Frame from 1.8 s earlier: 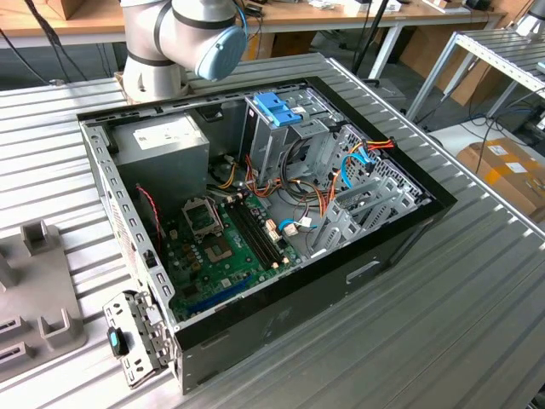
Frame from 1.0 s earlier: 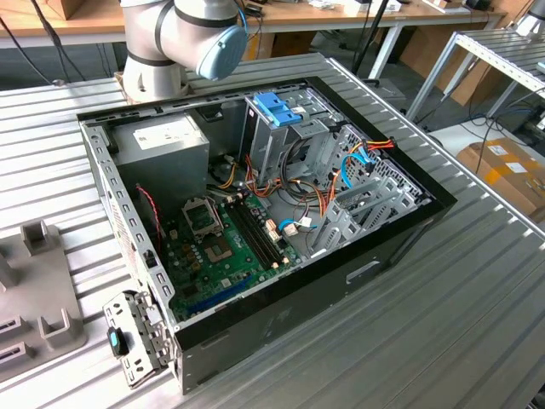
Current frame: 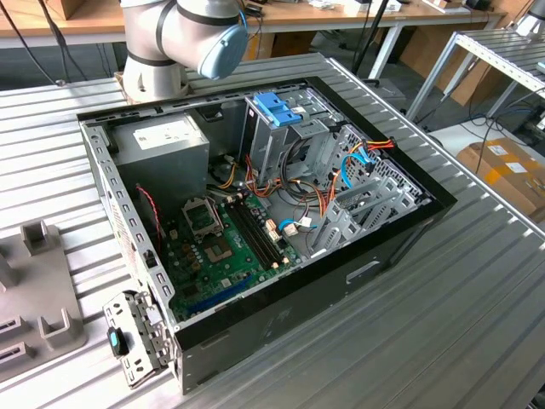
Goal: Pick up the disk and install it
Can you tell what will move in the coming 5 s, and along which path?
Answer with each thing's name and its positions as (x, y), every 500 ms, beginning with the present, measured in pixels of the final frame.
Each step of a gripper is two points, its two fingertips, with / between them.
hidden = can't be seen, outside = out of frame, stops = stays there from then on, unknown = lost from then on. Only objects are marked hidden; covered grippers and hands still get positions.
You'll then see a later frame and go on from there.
hard disk in blue caddy: hidden (0, 94) (0, 92) (0, 89) (0, 86) (4, 84) (10, 82) (16, 80) (23, 79) (32, 77) (46, 75)
gripper: outside outside outside outside outside outside outside outside (5, 33)/(9, 46) (21, 32)/(26, 45) (40, 31)/(45, 43)

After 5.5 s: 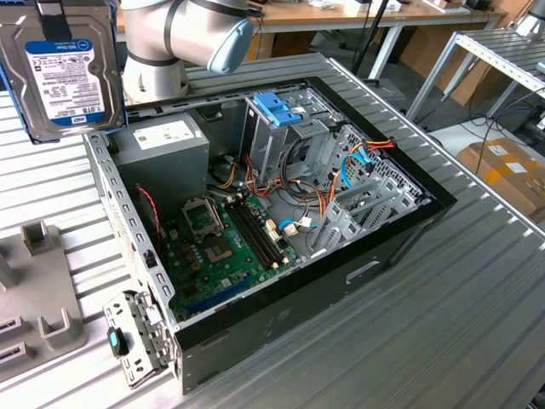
hard disk in blue caddy: (64, 72) (76, 71) (89, 69) (102, 67) (111, 67) (119, 65) (123, 65) (123, 65) (128, 64) (138, 63) (148, 63)
gripper: (58, 30)/(64, 42) (72, 29)/(78, 40) (86, 28)/(92, 39) (99, 27)/(106, 38) (108, 26)/(115, 37) (117, 25)/(124, 36) (120, 25)/(127, 36) (120, 25)/(128, 36) (124, 25)/(132, 36) (136, 24)/(144, 35) (149, 23)/(157, 34)

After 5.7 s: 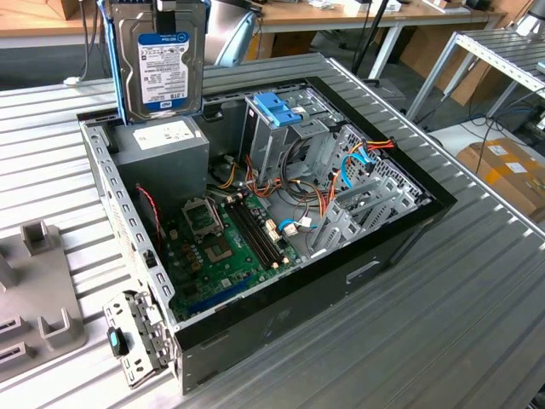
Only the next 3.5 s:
hard disk in blue caddy: (162, 61) (167, 61) (171, 60) (172, 60) (172, 60) (178, 59) (186, 58) (195, 57)
gripper: (159, 23)/(168, 33) (167, 22)/(175, 32) (171, 22)/(179, 32) (171, 22)/(179, 32) (171, 21)/(180, 31) (176, 21)/(185, 31) (187, 20)/(196, 30) (195, 20)/(204, 29)

